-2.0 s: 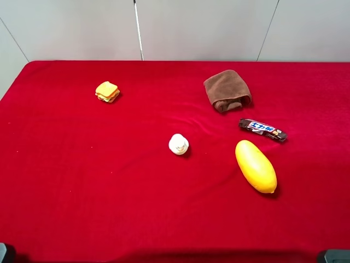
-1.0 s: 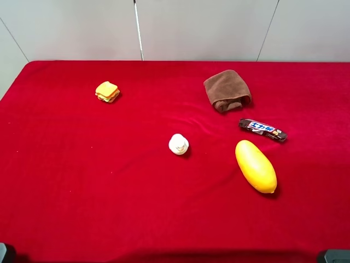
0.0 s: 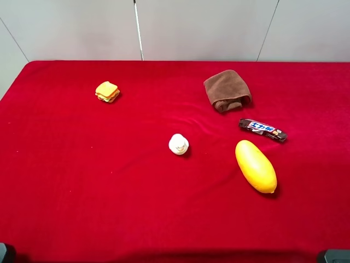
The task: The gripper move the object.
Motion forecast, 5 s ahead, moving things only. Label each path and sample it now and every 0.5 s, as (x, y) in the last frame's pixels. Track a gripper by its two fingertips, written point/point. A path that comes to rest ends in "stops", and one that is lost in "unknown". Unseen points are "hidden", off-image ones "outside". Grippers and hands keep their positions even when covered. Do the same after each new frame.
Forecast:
black robot gripper: outside outside (31, 119)/(0, 100) (76, 119)/(43, 99) (123, 124)/(92, 103) (156, 135)/(128, 113) (176, 146)/(151, 124) (193, 156)/(170, 133) (193, 159)/(171, 136) (192, 163)/(170, 140) (190, 164)/(171, 143)

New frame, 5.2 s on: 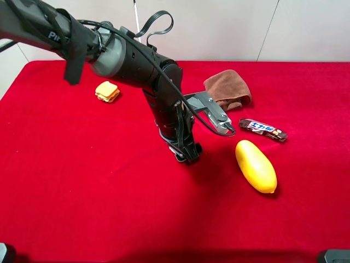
white cream cupcake: (179, 144) (179, 148) (179, 148) (179, 142) (160, 137) (137, 132) (118, 128) (102, 124) (86, 120) (83, 124) (84, 130)
black robot gripper: (189, 163)/(171, 144) (184, 157)/(176, 147) (184, 157)/(176, 147) (183, 151)/(175, 141) (166, 145)/(156, 135) (144, 140)/(133, 130) (126, 135)/(114, 126) (110, 130)/(98, 122) (95, 125)/(82, 117) (91, 128)/(78, 121) (91, 134)/(78, 127)

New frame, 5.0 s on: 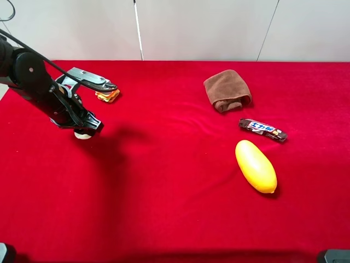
black robot gripper: (91, 134)/(78, 127) (90, 138)/(77, 130) (89, 138)/(76, 131) (92, 138)/(75, 129) (99, 140)/(69, 125) (101, 137)/(65, 121) (87, 120)/(50, 105) (50, 122)/(8, 105) outside outside outside

